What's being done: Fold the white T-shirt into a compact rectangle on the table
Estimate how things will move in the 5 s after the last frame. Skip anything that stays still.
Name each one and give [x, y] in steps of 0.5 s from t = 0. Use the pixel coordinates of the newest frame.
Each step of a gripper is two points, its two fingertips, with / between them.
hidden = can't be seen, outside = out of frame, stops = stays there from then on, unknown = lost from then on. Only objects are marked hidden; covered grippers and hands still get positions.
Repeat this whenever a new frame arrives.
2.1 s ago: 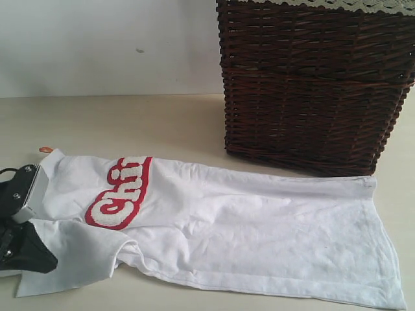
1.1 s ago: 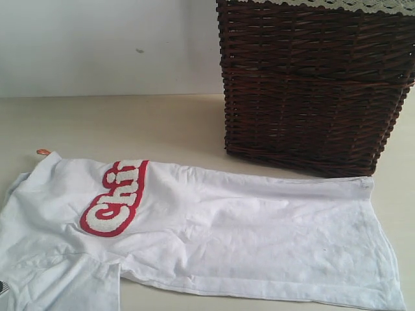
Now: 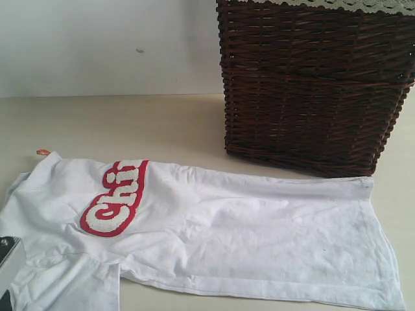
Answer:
white T-shirt: [197, 236] [195, 238] [192, 241] [192, 241] [192, 241] [191, 242] [189, 243] [198, 239] [199, 238] [204, 231] [204, 231]
robot's left gripper: outside outside outside outside outside outside outside [57, 242]/[57, 245] [69, 201]/[69, 204] [79, 168]/[79, 171] [71, 147]/[84, 182]

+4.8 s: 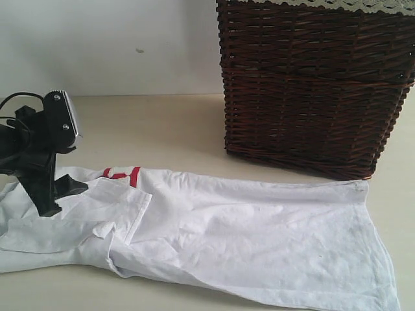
white T-shirt: [204, 231] [204, 231] [204, 231] [204, 231] [205, 230] [206, 227] [207, 224] stops
robot's left gripper: [73, 147]/[85, 188] [69, 200]/[70, 237] [72, 235]/[70, 269] [66, 237]/[66, 238] [91, 189]/[91, 190] [96, 154]/[96, 155] [98, 163]/[100, 169] [66, 165]/[72, 185] [31, 183]/[35, 196] [48, 192]/[48, 193] [78, 167]/[78, 167]

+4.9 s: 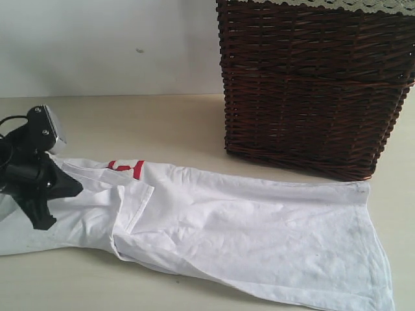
white T-shirt: [207, 224] [207, 224] [207, 224] [207, 224] [202, 224] [193, 226] [185, 227] [183, 227] [183, 227] [165, 227] [161, 227]
robot's left gripper: [81, 186]/[81, 186] [40, 207]/[40, 207] [6, 170]/[26, 199] [4, 166]/[38, 173] [25, 191]/[29, 192] outside outside/[6, 199] outside/[13, 219] outside outside [2, 160]/[5, 160]

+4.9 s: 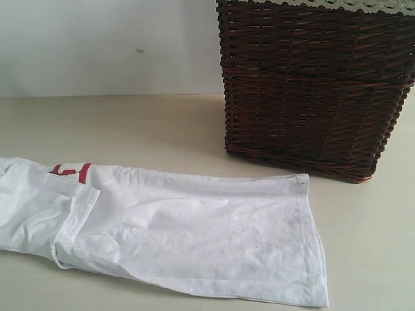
white T-shirt: [160, 227] [168, 225] [171, 225] [169, 225] [158, 226] [149, 227] [147, 228] [148, 228] [150, 228] [152, 228] [174, 228]
robot's left gripper: outside [57, 152]/[60, 153] [46, 150]/[49, 151] [4, 171]/[8, 172] outside outside outside [21, 180]/[22, 180] [55, 205]/[55, 205] [88, 202]/[89, 202] [37, 215]/[37, 215]

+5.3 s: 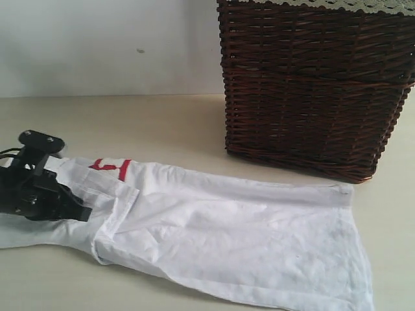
white T-shirt: [193, 227] [223, 235] [222, 236] [222, 236] [221, 236] [216, 236] [209, 236] [208, 236] [190, 234] [172, 235] [155, 233]
robot's left gripper: [85, 216]/[85, 216] [68, 186]/[82, 188] [8, 205]/[52, 203] [1, 218]/[47, 212] [18, 218]/[41, 214] [19, 212]/[24, 212] [9, 215]/[25, 212] [13, 220]/[37, 215] [9, 214]/[14, 214] outside outside

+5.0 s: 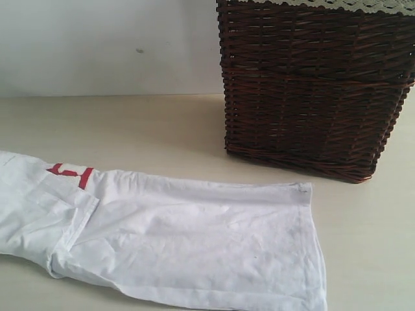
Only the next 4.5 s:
white T-shirt: [158, 233] [120, 231] [118, 226] [144, 225] [191, 235] [209, 236] [235, 233] [248, 238] [265, 247] [265, 247]
robot's left gripper: outside outside outside [75, 156]/[79, 156] [171, 193]/[175, 195] [207, 203]/[211, 205] [257, 173]/[261, 174] [297, 210]/[302, 213] [310, 221]/[364, 253] [298, 173]/[345, 208]

